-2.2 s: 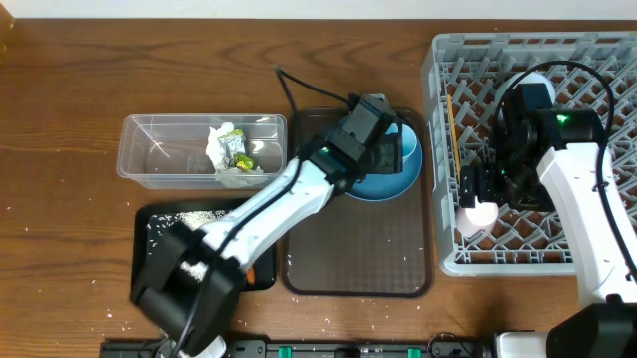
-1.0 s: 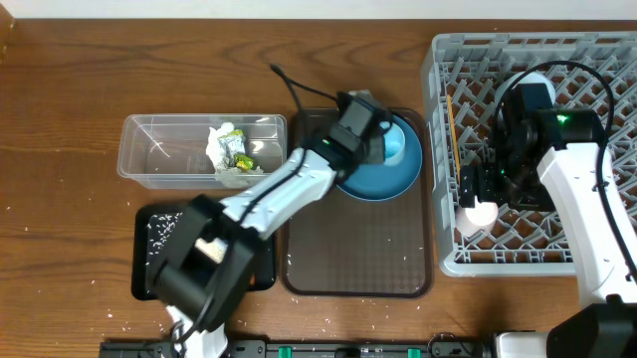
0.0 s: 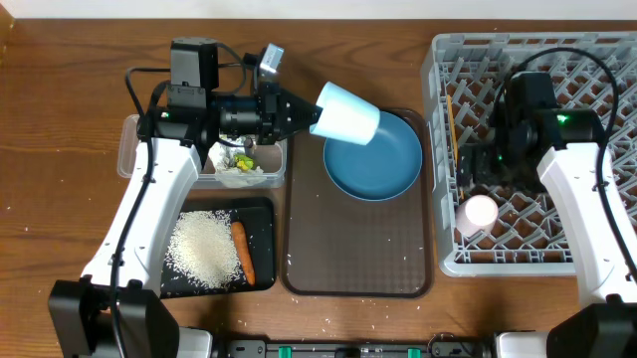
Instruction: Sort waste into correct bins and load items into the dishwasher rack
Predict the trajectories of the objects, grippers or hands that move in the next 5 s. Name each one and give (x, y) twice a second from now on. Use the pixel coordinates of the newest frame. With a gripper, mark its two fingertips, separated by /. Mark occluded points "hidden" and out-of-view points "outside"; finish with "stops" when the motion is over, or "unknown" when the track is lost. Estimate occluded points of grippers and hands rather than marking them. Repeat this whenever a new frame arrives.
light blue cup: (345, 114) (346, 117) (370, 136) (381, 146) (381, 145) (391, 140) (443, 133) (501, 142) (490, 148) stops
robot's left gripper: (324, 115)/(324, 115) (326, 118)/(326, 117) (350, 134)/(350, 134) (363, 143)/(363, 143) (362, 150)/(365, 147) (350, 153)/(361, 148) (293, 163)/(323, 153) (274, 162)/(312, 151) stops
robot's right gripper: (458, 176)/(511, 181) (399, 165)/(419, 164) (405, 160)/(399, 145) (393, 167)/(386, 150) (391, 162)/(386, 147) (393, 152)/(390, 139) (452, 138)/(467, 134) (502, 148)/(532, 150) (485, 151)/(512, 153) (481, 151)/(509, 152) (481, 143)/(509, 144)

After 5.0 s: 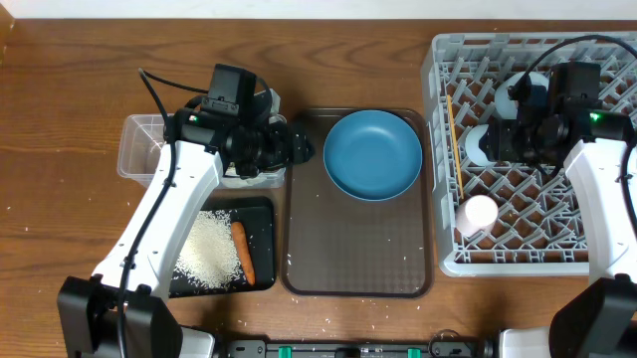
light blue cup: (488, 145) (476, 149) (469, 156) stops
dark blue plate: (372, 155) (372, 155) (372, 155) (372, 155) (372, 155) (372, 155) (373, 156) (371, 159) (368, 161) (371, 162) (363, 140)
robot's left gripper: (274, 162)/(312, 150) (274, 162)/(312, 150) (273, 162)/(312, 150) (273, 162)/(312, 150) (231, 163)/(268, 143) (194, 165)/(229, 141) stops
robot's right gripper: (481, 143)/(509, 144) (465, 154)/(491, 154) (458, 159)/(504, 159) (454, 153)/(494, 153) (377, 167)/(413, 154) (320, 183)/(350, 163) (326, 188)/(338, 181) (327, 193)/(335, 188) (326, 196)/(337, 189) (333, 190)/(333, 190) (318, 166)/(318, 166)

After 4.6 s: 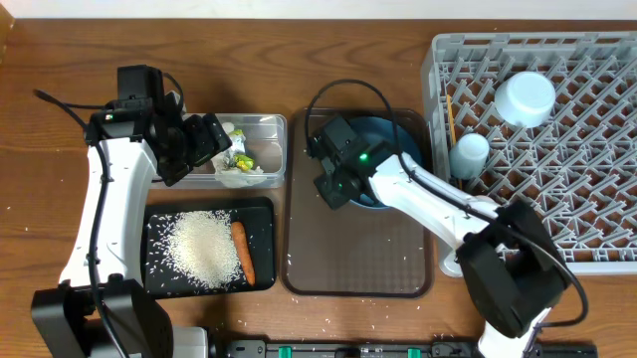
dark blue plate: (372, 162) (360, 134) (443, 136) (504, 138) (532, 139) (560, 140) (589, 128) (607, 119) hidden hidden hidden
robot's right gripper: (330, 186)/(330, 186) (331, 155)/(331, 155) (456, 135)/(456, 135) (499, 132)/(499, 132) (531, 128)/(531, 128) (592, 134)/(592, 134) (605, 139)/(605, 140) (609, 213)/(610, 214) (607, 213)/(610, 218) (606, 183)/(615, 197) (635, 144)/outside

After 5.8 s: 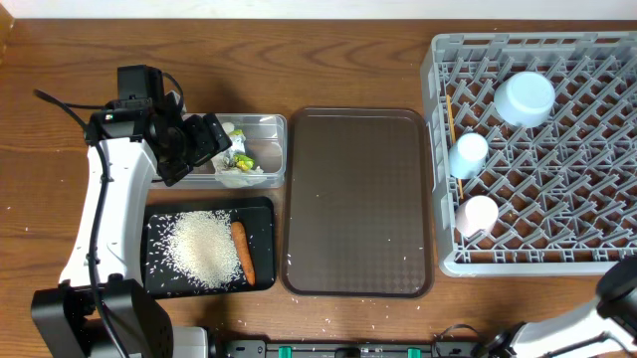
dark blue plate: hidden hidden hidden hidden hidden hidden hidden (628, 99) (611, 122) (594, 144) (584, 157)
robot's right gripper: outside outside outside outside outside outside outside outside outside (607, 160)/outside (518, 124)/(551, 127)

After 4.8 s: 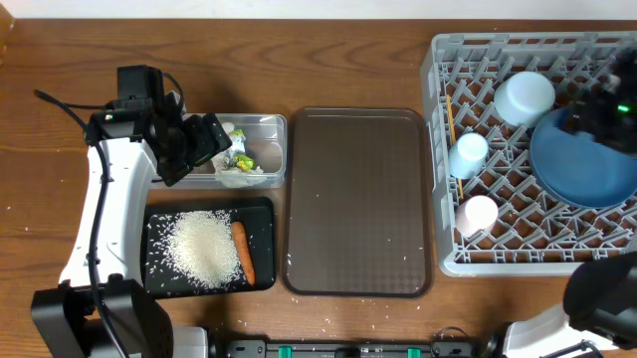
dark blue plate: (584, 157) (583, 157) (562, 144) (530, 125) (525, 126) (552, 141) (555, 176) (554, 184) stops
robot's right gripper: (551, 121)/(587, 132) (512, 145)/(535, 146) (525, 155)/(525, 155) (509, 113)/(509, 113) (517, 129)/(517, 129) (564, 145)/(564, 146) (605, 180)/(617, 216) (589, 163)/(621, 203) (503, 158)/(558, 167) (495, 158)/(550, 164) (512, 148)/(574, 155)

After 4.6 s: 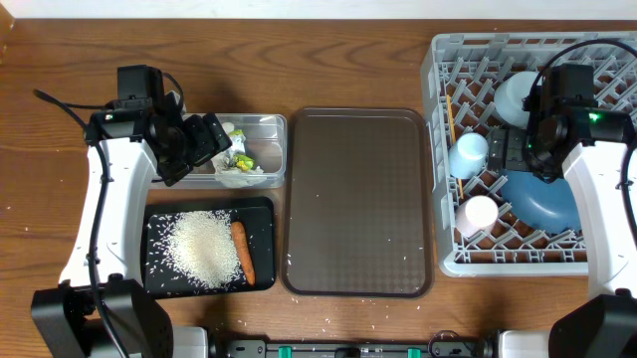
robot's left gripper: (192, 166)/(228, 141) (192, 166)/(228, 141) (192, 166)/(228, 141) (192, 166)/(228, 141) (192, 166)/(228, 141) (192, 166)/(228, 141) (192, 166)/(228, 141) (192, 166)/(228, 141) (192, 166)/(228, 141) (190, 164)/(227, 139) (170, 192)/(213, 171)
robot's right gripper: (495, 158)/(550, 164) (524, 147)/(592, 156) (584, 242)/outside (577, 327)/outside (563, 256)/outside (523, 187)/(585, 198) (489, 196)/(542, 205) (479, 201)/(536, 204) stops

